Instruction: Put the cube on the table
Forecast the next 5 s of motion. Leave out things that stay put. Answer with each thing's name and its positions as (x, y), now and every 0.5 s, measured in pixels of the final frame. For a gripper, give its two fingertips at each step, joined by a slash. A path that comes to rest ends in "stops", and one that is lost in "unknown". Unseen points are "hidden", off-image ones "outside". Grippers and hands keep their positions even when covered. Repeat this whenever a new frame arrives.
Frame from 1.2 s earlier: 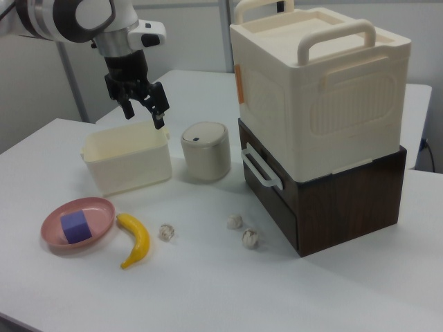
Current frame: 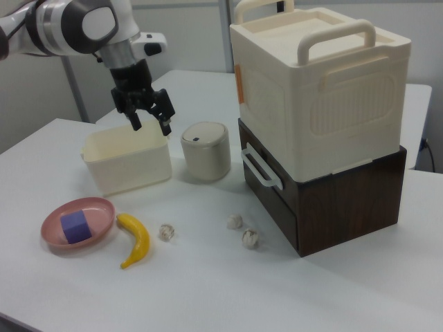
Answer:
purple cube: (75, 228) (75, 228) (75, 228) (75, 228) (76, 227) (78, 227) (80, 227) (97, 223) (130, 214) (163, 205) (175, 204)
gripper: (168, 134)/(141, 129) (131, 155)/(103, 153) (104, 178)/(73, 178) (92, 198)/(57, 201) (80, 212)/(47, 217) (97, 220)/(71, 228) (96, 222)/(76, 228) (100, 212)/(86, 214) (149, 187)/(137, 185) (183, 202)/(177, 194) (186, 205)/(179, 189)

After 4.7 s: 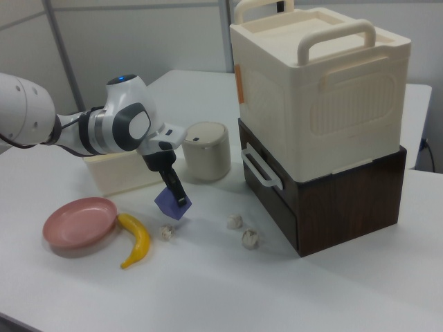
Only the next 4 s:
purple cube: (173, 202) (176, 204) (180, 207) stops
gripper: (185, 206)/(180, 197) (187, 204)/(179, 188) (178, 181)/(169, 168) (139, 145)/(116, 134) (156, 120)/(128, 109) (174, 129)/(148, 118) (168, 135)/(142, 125) (172, 137)/(144, 128) (168, 139)/(141, 129)

